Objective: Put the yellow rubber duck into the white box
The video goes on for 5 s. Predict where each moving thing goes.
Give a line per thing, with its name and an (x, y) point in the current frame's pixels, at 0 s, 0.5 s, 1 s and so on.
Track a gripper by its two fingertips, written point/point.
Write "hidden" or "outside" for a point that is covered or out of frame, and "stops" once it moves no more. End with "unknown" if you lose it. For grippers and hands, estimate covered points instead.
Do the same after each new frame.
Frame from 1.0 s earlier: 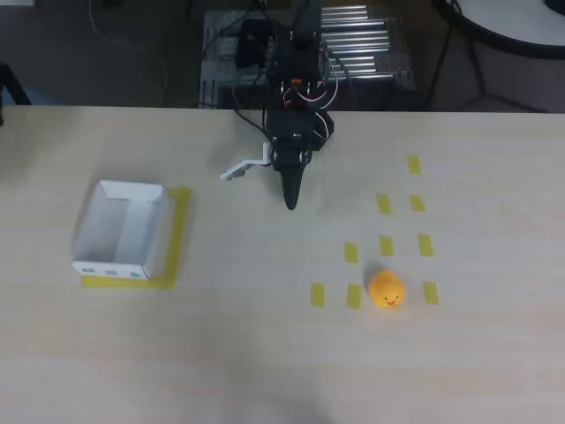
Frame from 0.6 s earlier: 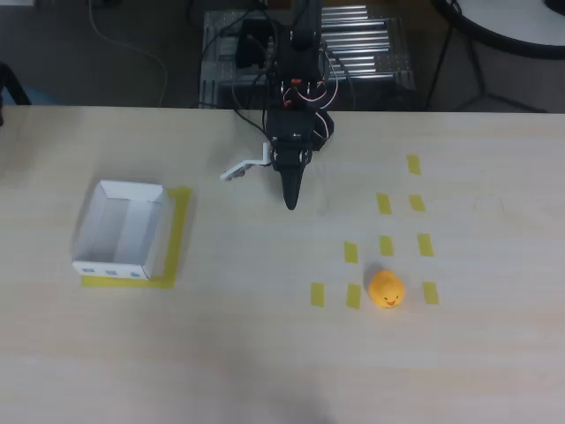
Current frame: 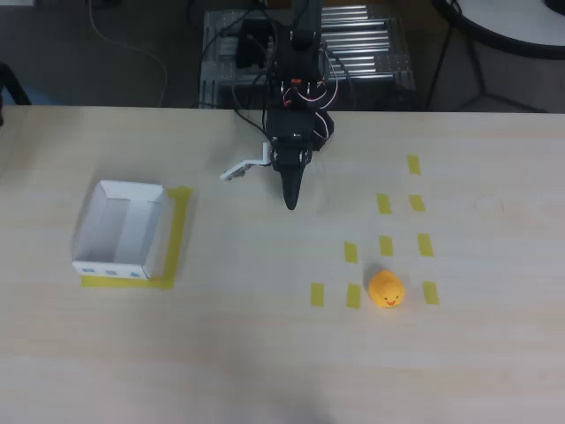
yellow rubber duck: (387, 289) (387, 289) (387, 289) (387, 289) (387, 289) (387, 289) (387, 289) (387, 289) (374, 284) (251, 138) (128, 141)
gripper: (292, 210)/(292, 210) (292, 210)/(292, 210) (292, 210)/(292, 210) (292, 210)/(292, 210) (291, 211)/(291, 211) (303, 203)/(315, 222) (365, 244)/(421, 284) (368, 276)/(414, 311) (372, 289)/(384, 299) (240, 159)/(238, 156) (106, 159)/(94, 155)

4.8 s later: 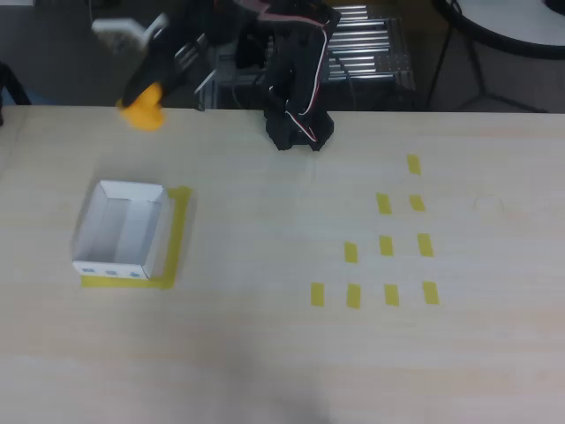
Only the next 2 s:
yellow rubber duck: (142, 107) (108, 193) (108, 218) (109, 226) (111, 225)
gripper: (132, 123)/(123, 115) (106, 199)/(94, 200) (114, 215)/(88, 224) (105, 200)/(93, 202) (259, 178)/(259, 178)

